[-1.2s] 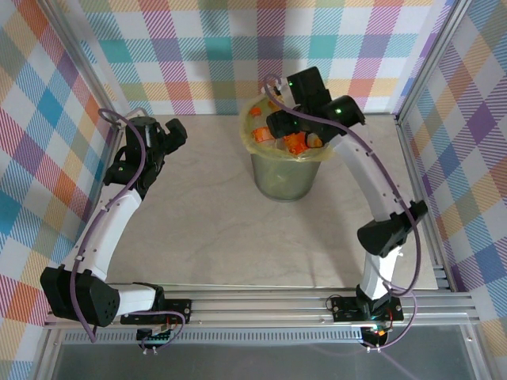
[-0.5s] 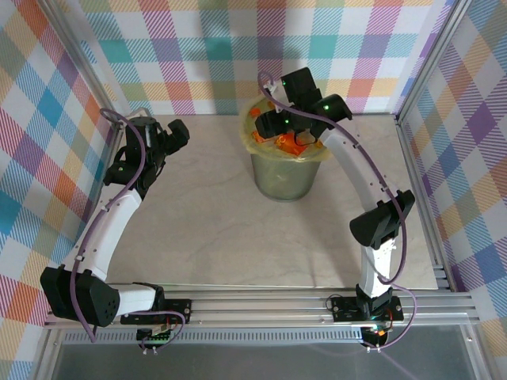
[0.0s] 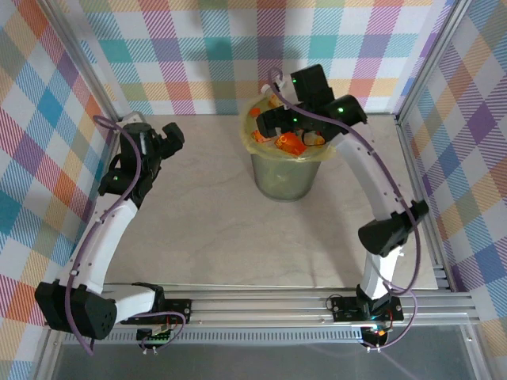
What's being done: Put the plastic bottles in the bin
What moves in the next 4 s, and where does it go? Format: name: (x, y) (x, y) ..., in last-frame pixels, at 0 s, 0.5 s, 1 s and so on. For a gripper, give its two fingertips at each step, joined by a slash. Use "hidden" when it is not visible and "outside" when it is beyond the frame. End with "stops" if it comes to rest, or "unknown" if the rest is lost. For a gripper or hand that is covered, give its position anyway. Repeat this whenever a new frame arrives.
robot's left gripper: (143, 145)/(171, 129) (135, 168)/(165, 155) (152, 179)/(182, 173) (156, 183)/(185, 182) (162, 186)/(190, 187) (165, 191)/(191, 191) (161, 189)/(187, 186) stops
robot's right gripper: (264, 123)/(292, 112) (316, 161)/(351, 156) (350, 190)/(383, 197) (357, 188)/(385, 200) (354, 180)/(382, 188) (347, 177)/(375, 183) (339, 181)/(366, 183) (336, 182)/(362, 183) (332, 182)/(358, 181)

